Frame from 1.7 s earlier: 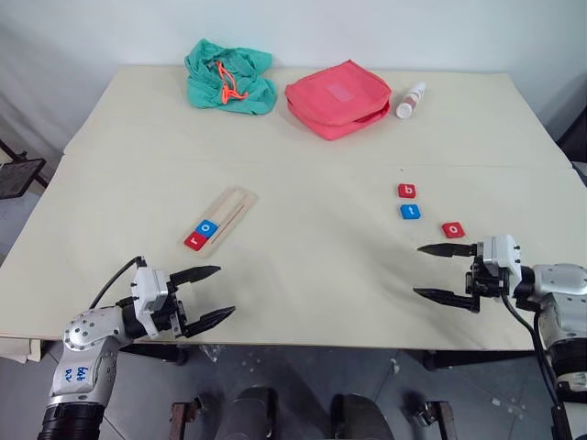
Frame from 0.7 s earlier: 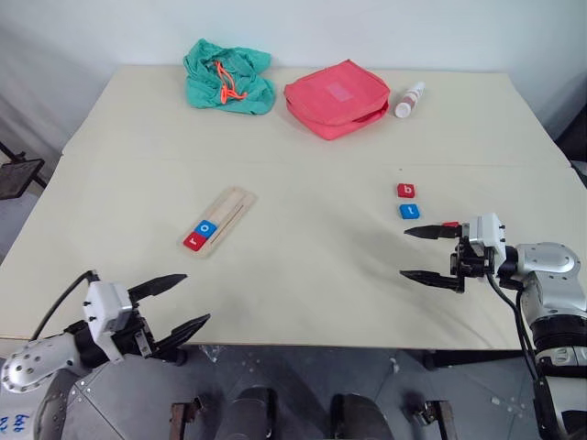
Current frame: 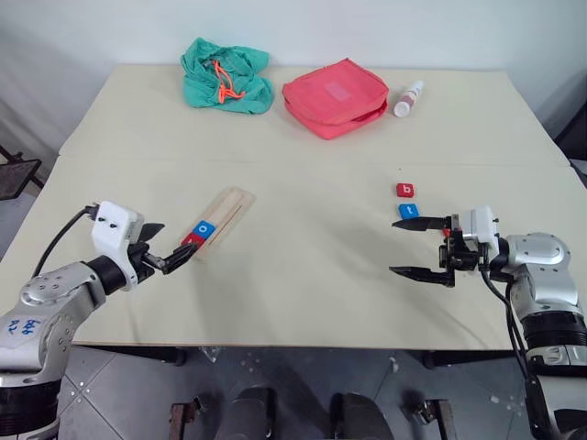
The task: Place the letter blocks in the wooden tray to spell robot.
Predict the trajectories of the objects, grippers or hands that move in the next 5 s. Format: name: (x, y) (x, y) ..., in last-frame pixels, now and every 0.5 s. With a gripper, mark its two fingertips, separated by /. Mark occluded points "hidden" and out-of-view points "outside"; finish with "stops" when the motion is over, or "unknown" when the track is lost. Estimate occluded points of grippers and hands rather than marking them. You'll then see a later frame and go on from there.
wooden tray: (218, 222) (219, 222) (226, 223) (252, 227) (289, 237) (331, 255) (344, 269) stops
red letter r block: (193, 242) (195, 241) (201, 241) (220, 244) (251, 247) (289, 256) (305, 264) stops
blue letter o block: (204, 230) (206, 229) (213, 228) (235, 233) (269, 240) (308, 253) (324, 264) stops
left gripper: (165, 225)/(198, 244) (179, 231)/(210, 248) (195, 233)/(222, 251) (219, 231)/(238, 257) (255, 232)/(266, 264) (297, 241)/(299, 276) (313, 248)/(313, 285) (300, 236)/(302, 277) (280, 236)/(283, 280) (270, 250)/(271, 296) (267, 247)/(268, 293)
right gripper: (392, 225)/(389, 269) (391, 233)/(388, 277) (391, 237)/(389, 282) (396, 237)/(394, 282) (403, 242)/(401, 286) (412, 254)/(407, 299) (418, 260)/(410, 304) (430, 254)/(419, 296) (454, 237)/(427, 265) (456, 216)/(418, 229) (444, 198)/(407, 212)

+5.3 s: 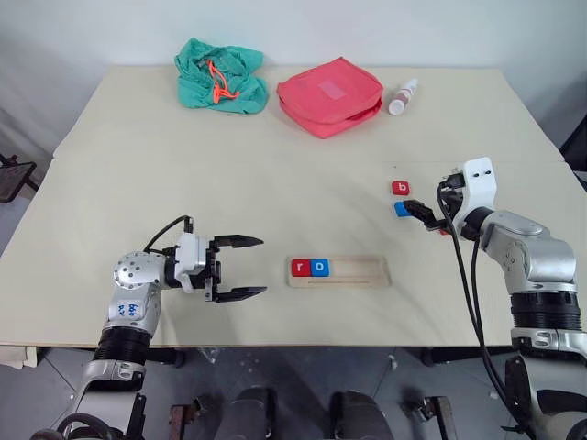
red letter b block: (400, 188) (400, 187) (397, 186) (394, 186) (393, 184) (407, 206) (417, 255) (413, 266) (411, 267) (413, 267) (407, 267)
left gripper: (264, 242)/(267, 288) (261, 242)/(265, 288) (261, 242)/(266, 288) (262, 243)/(268, 289) (263, 246)/(270, 291) (258, 243)/(262, 289) (256, 244)/(258, 291) (256, 243)/(258, 290) (258, 245)/(259, 292) (260, 252)/(260, 301) (260, 254)/(262, 303)
right gripper: (440, 187)/(404, 203) (440, 183)/(403, 199) (415, 179)/(379, 190) (407, 180)/(379, 187) (403, 181)/(381, 185) (418, 203)/(396, 210) (427, 251)/(405, 252) (428, 253)/(393, 256) (434, 240)/(405, 262) (415, 249)/(415, 290) (405, 258)/(406, 278)

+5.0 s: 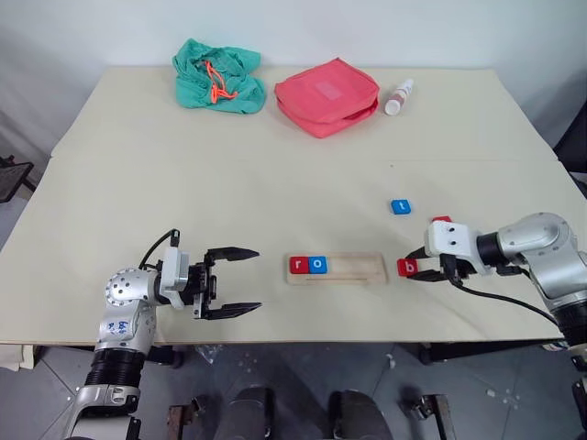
red letter b block: (407, 267) (372, 241) (355, 252) (346, 258) (341, 262) (341, 262) (338, 268) stops
left gripper: (260, 254)/(262, 303) (258, 250)/(260, 300) (257, 248)/(260, 298) (257, 248)/(260, 297) (260, 246)/(262, 295) (259, 247)/(262, 297) (258, 246)/(262, 295) (260, 241)/(263, 291) stops
right gripper: (405, 258)/(406, 278) (371, 233)/(370, 251) (352, 241)/(352, 267) (341, 245)/(341, 280) (338, 247)/(336, 280) (345, 248)/(344, 251) (338, 252)/(338, 255) (383, 220)/(382, 224) (477, 239)/(444, 247) stops

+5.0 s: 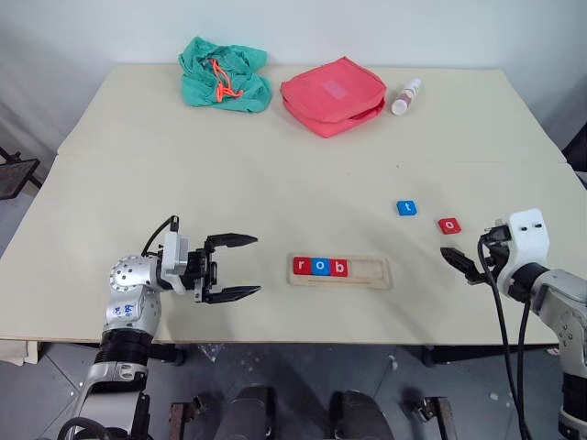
red letter o block: (449, 225) (449, 225) (441, 230) (433, 234) (428, 263) (424, 271) (423, 271) (423, 271) (423, 271) (405, 264) (387, 256)
left gripper: (258, 239)/(260, 287) (258, 237)/(260, 285) (257, 237)/(260, 286) (257, 237)/(260, 286) (246, 234)/(250, 281) (233, 245)/(234, 291) (230, 249)/(231, 296) (230, 258)/(229, 304) (227, 265)/(226, 313) (230, 262)/(230, 309) (234, 258)/(234, 305)
right gripper: (476, 238)/(440, 248) (464, 216)/(429, 225) (453, 223)/(426, 230) (442, 230)/(422, 236) (438, 259)/(417, 264) (440, 263)/(407, 268) (451, 252)/(416, 273) (433, 248)/(425, 287) (420, 260)/(418, 292) (404, 253)/(401, 280) (388, 246)/(383, 267)

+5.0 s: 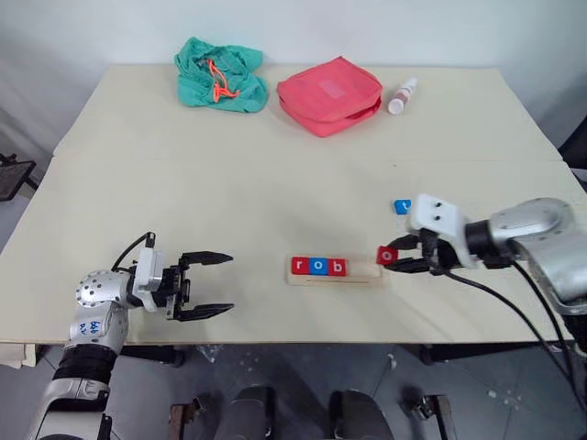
red letter o block: (387, 256) (368, 261) (359, 265) stops
blue letter t block: (404, 207) (404, 207) (405, 207) (405, 207) (405, 207) (407, 209) (413, 219) (419, 228) (420, 248) (420, 264) (420, 268)
left gripper: (234, 258)/(234, 305) (234, 257)/(234, 304) (234, 256)/(234, 303) (237, 254)/(237, 300) (242, 250)/(243, 297) (245, 248)/(247, 295) (244, 248)/(246, 295) (244, 248)/(246, 294) (246, 245)/(247, 291) (247, 245)/(248, 290) (247, 252)/(248, 299)
right gripper: (388, 246)/(383, 267) (366, 249)/(364, 272) (355, 252)/(354, 278) (372, 234)/(362, 264) (404, 209)/(379, 231) (425, 198)/(392, 213) (428, 210)/(400, 224) (430, 223)/(409, 234) (432, 244)/(409, 253) (434, 260)/(405, 268) (431, 258)/(403, 277)

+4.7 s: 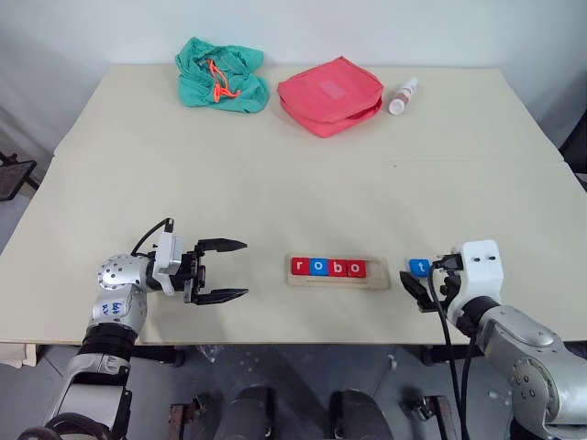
blue letter t block: (420, 268) (420, 268) (420, 268) (408, 266) (389, 263) (382, 264) (377, 266) stops
left gripper: (248, 245)/(249, 291) (246, 257)/(247, 305) (245, 270)/(246, 319) (246, 266)/(248, 316) (248, 258)/(250, 306) (248, 258)/(250, 306) (248, 258)/(250, 306) (249, 258)/(250, 306) (241, 249)/(248, 294) (234, 240)/(246, 282) (224, 227)/(241, 267)
right gripper: (437, 261)/(400, 272) (426, 256)/(406, 280) (415, 251)/(412, 288) (401, 255)/(402, 283) (383, 254)/(382, 272) (376, 253)/(375, 270) (368, 254)/(368, 269) (361, 258)/(363, 263) (380, 256)/(381, 271) (399, 254)/(399, 279) (421, 252)/(421, 295)

